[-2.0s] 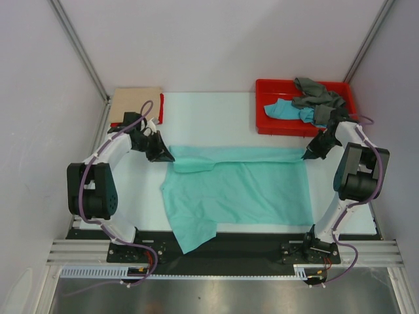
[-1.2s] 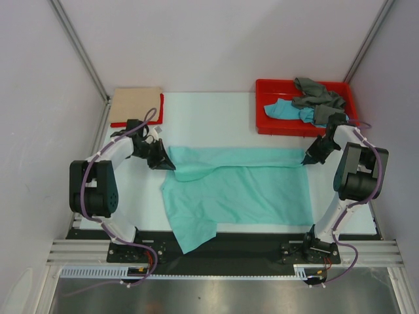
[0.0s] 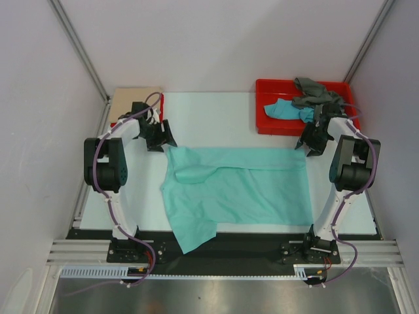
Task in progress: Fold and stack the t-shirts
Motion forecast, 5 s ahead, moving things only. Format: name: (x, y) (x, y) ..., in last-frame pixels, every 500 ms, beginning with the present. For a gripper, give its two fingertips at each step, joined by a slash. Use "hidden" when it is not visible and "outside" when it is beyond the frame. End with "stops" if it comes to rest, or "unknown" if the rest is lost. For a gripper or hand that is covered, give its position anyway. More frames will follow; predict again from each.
mint green t-shirt: (234, 192) (230, 186) (226, 181) (224, 177) stops
robot's left gripper: (164, 151)/(176, 146) (168, 153)/(174, 150) (166, 150)/(166, 150) (157, 137)/(166, 134) (152, 162)/(163, 157) (154, 173)/(166, 167) (157, 173)/(163, 170) (160, 172)/(160, 172) (159, 173)/(160, 172) (161, 153)/(171, 147) (173, 157)/(182, 150)
robot's right gripper: (297, 149)/(308, 155) (297, 152)/(307, 157) (296, 151)/(296, 151) (293, 145)/(298, 147) (296, 157)/(304, 160) (290, 177)/(297, 181) (294, 179)/(296, 180) (297, 180)/(297, 180) (299, 180)/(301, 181) (250, 146)/(260, 149) (213, 149)/(221, 153)

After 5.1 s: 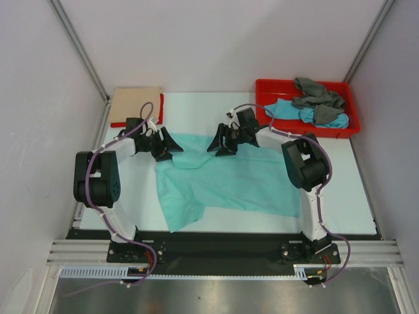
robot's left gripper: (175, 157)/(183, 150) (179, 157)/(185, 150) (168, 162)/(178, 154) (168, 159)/(178, 152) (173, 148)/(180, 144) (172, 151)/(180, 145) (171, 155)/(180, 150) (168, 156)/(176, 150) (172, 154)/(177, 149) (174, 150)/(176, 148) (176, 149)/(176, 149)
robot's right gripper: (208, 151)/(216, 155) (201, 163)/(209, 167) (195, 154)/(201, 159) (191, 122)/(194, 130) (197, 128)/(200, 130) (217, 145)/(227, 146) (271, 156)/(282, 163) (288, 167)/(293, 174) (289, 167)/(293, 173) (286, 169)/(291, 175) (285, 167)/(288, 171)

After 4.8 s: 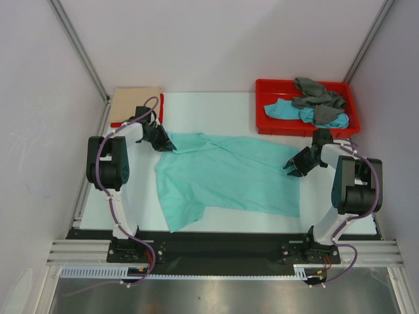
robot's left gripper: (175, 149)/(176, 149) (176, 148)/(176, 148) (175, 145)/(175, 145) (175, 148)/(175, 148) (174, 152)/(175, 152) (168, 148)/(175, 144) (174, 144)/(178, 142) (175, 143)/(180, 140) (181, 156)/(184, 154) stops
robot's right gripper: (285, 168)/(288, 173) (288, 166)/(288, 166) (297, 150)/(297, 150) (299, 154)/(299, 154) (298, 158)/(299, 159) (298, 156)/(301, 158) (296, 158)/(296, 158) (268, 131)/(270, 133) (203, 146)/(203, 146) (203, 144)/(203, 144) (213, 143)/(213, 143)

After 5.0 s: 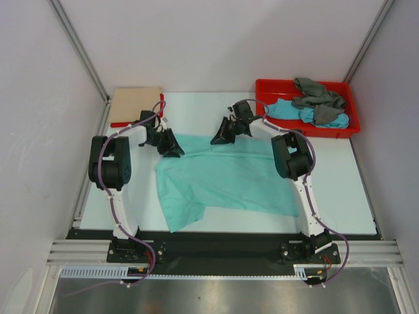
robot's left gripper: (180, 156)/(184, 153) (168, 148)/(178, 144) (160, 167)/(171, 161) (154, 208)/(163, 199) (156, 212)/(162, 207) (155, 208)/(162, 201) (157, 202)/(164, 196) (159, 204)/(165, 199) (162, 198)/(162, 198) (162, 198)/(162, 198) (158, 199)/(158, 199)
robot's right gripper: (212, 143)/(212, 143) (228, 139)/(231, 139) (277, 168)/(285, 172) (286, 204)/(294, 210) (288, 203)/(295, 210) (289, 204)/(296, 210) (291, 205)/(297, 211) (296, 208)/(302, 214) (295, 212)/(300, 220) (295, 213)/(299, 219) (296, 215)/(296, 215)

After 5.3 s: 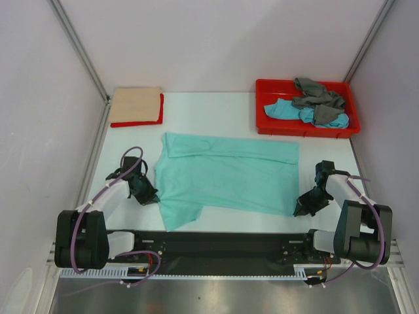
mint green t-shirt: (223, 177) (224, 177) (225, 171) (226, 165) (227, 163) stops
robot's left gripper: (158, 200)/(158, 200) (157, 201)/(157, 201) (158, 187)/(158, 187) (161, 170)/(161, 170) (164, 163)/(164, 163) (167, 157)/(167, 157) (168, 155)/(168, 155) (168, 156)/(168, 156) (155, 148)/(165, 144) (172, 166)/(177, 163) (169, 173)/(177, 170)
robot's right gripper: (296, 215)/(296, 215) (300, 214)/(300, 214) (301, 195)/(301, 195) (300, 179)/(300, 179) (299, 174)/(299, 174) (299, 170)/(299, 170) (298, 168)/(298, 168) (297, 166)/(298, 167) (302, 158)/(310, 163) (265, 166)/(268, 168) (223, 166)/(231, 171)

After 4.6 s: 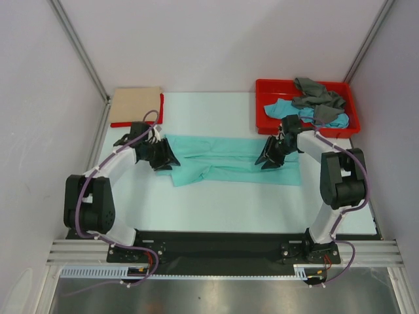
robot's left gripper: (172, 168)/(180, 164) (169, 172)/(176, 169) (161, 171)/(164, 169) (166, 166)/(168, 165) (164, 181)/(165, 180) (159, 167)/(163, 165) (163, 173)/(166, 171) (163, 173)/(165, 171) (163, 174)/(165, 173) (162, 176)/(164, 175) (161, 167)/(167, 163)
robot's right gripper: (256, 164)/(261, 168) (221, 167)/(228, 171) (232, 174)/(236, 176) (237, 172)/(240, 175) (241, 174)/(245, 176) (228, 167)/(236, 171) (205, 173)/(211, 176) (204, 174)/(208, 177) (204, 172)/(204, 172) (205, 149)/(207, 151) (219, 157)/(224, 160)

